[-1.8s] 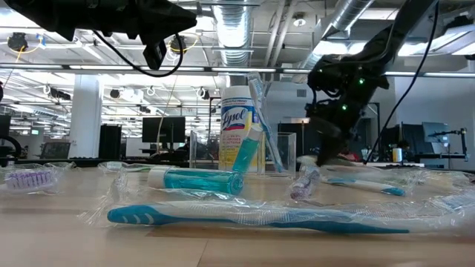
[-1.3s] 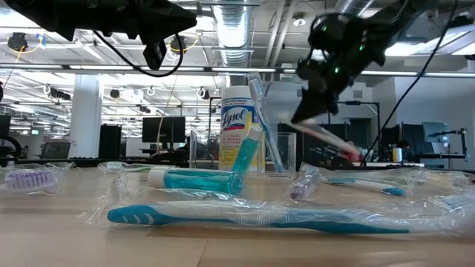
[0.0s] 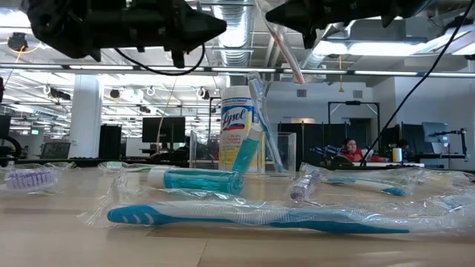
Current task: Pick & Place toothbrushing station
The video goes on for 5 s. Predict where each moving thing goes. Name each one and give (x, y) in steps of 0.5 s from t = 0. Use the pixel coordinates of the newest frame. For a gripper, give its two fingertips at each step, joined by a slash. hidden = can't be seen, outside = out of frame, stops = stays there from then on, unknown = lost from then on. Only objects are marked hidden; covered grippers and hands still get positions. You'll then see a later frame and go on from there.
wrapped orange and white toothbrush: (279, 36) (279, 37) (279, 37) (279, 37) (279, 37) (280, 39) (282, 45) (268, 53) (250, 63) (230, 73) (213, 86)
robot's left gripper: (227, 28)/(227, 26) (258, 22)/(260, 16) (257, 30)/(262, 20) (268, 27)/(273, 17) (273, 33)/(278, 23) (275, 28)/(276, 27) (277, 33)/(277, 32) (278, 41)/(278, 40) (257, 48)/(257, 47) (226, 53)/(227, 52) (215, 69)/(215, 68)
robot's right gripper: (266, 17)/(266, 17) (266, 15)/(266, 15) (266, 15)/(266, 15) (266, 15)/(266, 15) (266, 15)/(266, 15) (265, 16)/(265, 16) (262, 24)/(262, 24) (267, 26)/(267, 32) (280, 22)/(280, 31) (282, 28)/(281, 36) (282, 29)/(281, 37)

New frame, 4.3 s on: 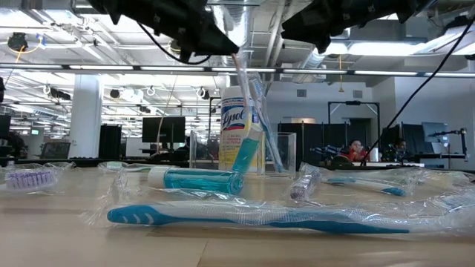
wrapped orange and white toothbrush: (239, 68) (217, 80) (209, 96) (203, 110) (201, 116) (196, 116) stops
robot's left gripper: (236, 51)/(237, 50) (216, 66)/(217, 66) (210, 82)/(210, 82) (203, 98)/(203, 97) (201, 100)/(202, 98) (201, 100)/(203, 96) (205, 89)/(210, 81) (201, 52)/(204, 41) (186, 57)/(191, 49) (167, 81)/(174, 78) (139, 112)/(147, 112)

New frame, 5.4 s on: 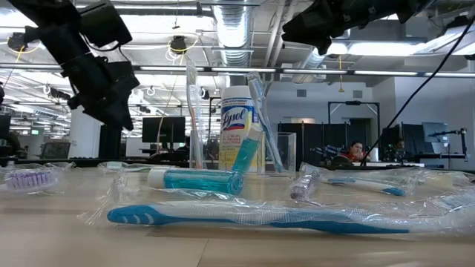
wrapped green and white toothbrush: (137, 168) (137, 168) (137, 168) (137, 168) (137, 167) (138, 165) (139, 164) (149, 147) (175, 91) (199, 39) (228, 32)
robot's left gripper: (122, 129)/(131, 128) (101, 159)/(111, 158) (99, 168)/(108, 167) (102, 172)/(107, 171) (105, 171)/(105, 171) (110, 165)/(110, 165) (113, 163)/(113, 163) (135, 138)/(135, 138) (177, 50)/(177, 50) outside outside
robot's right gripper: (282, 29)/(281, 37) (282, 29)/(281, 37) (282, 29)/(281, 37) (282, 29)/(281, 37) (282, 29)/(281, 37) (282, 29)/(281, 37) (282, 28)/(281, 36) (281, 26)/(280, 33) (281, 26)/(280, 32) (278, 13)/(277, 19) (278, 12)/(277, 18)

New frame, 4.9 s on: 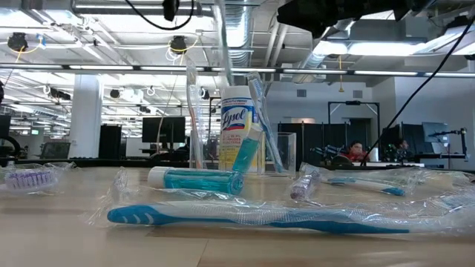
wrapped green and white toothbrush: (223, 31) (252, 36) (259, 39) (261, 38) (261, 38) (261, 38) (259, 42) (259, 43) (260, 47) (261, 50) (268, 63)
robot's left gripper: outside outside outside outside outside outside outside outside outside outside (245, 0)/outside
robot's right gripper: (278, 12)/(277, 18) (277, 14)/(276, 20) (265, 19)/(265, 24) (264, 13)/(264, 18) (264, 11)/(264, 16) (260, 13)/(260, 18) (246, 16)/(247, 21) (248, 21)/(249, 24) (249, 23)/(249, 23) (250, 34)/(250, 34) (256, 49)/(256, 49)

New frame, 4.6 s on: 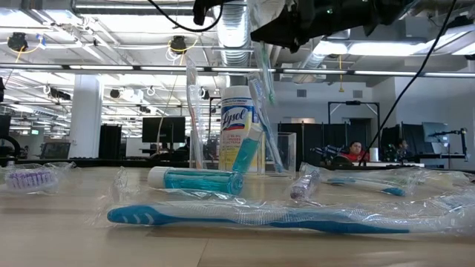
wrapped green and white toothbrush: (262, 52) (270, 65) (278, 78) (284, 92) (280, 109) (278, 118) (277, 121) stops
robot's left gripper: outside (245, 1)/outside (244, 5)/outside stops
robot's right gripper: (251, 37)/(251, 37) (258, 53)/(258, 53) (270, 62)/(270, 62) (278, 67)/(278, 67) (271, 84)/(271, 85) (269, 103)/(269, 103) (268, 102)/(269, 105) (268, 98)/(269, 106) (275, 95)/(277, 103) (297, 103)/(297, 112) (320, 131)/(319, 141)

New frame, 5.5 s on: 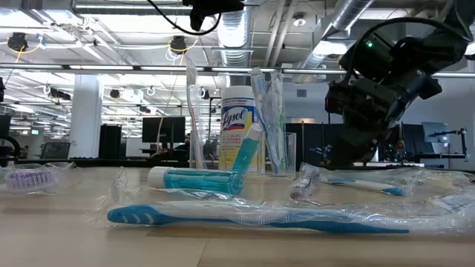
wrapped blue and white toothbrush: (356, 183) (354, 183) (351, 180) (348, 169) (335, 144) (309, 94) (287, 42) (268, 11) (256, 3) stops
robot's left gripper: (243, 6)/outside (243, 6)/outside (243, 6)/outside (243, 6)/outside (243, 6)/outside (244, 5)/outside outside outside outside outside outside
robot's right gripper: (326, 159)/(326, 168) (322, 173)/(324, 180) (323, 178)/(324, 180) (321, 170)/(321, 170) (315, 120)/(315, 120) (305, 68)/(305, 68) (282, 17)/(282, 17) outside outside outside outside

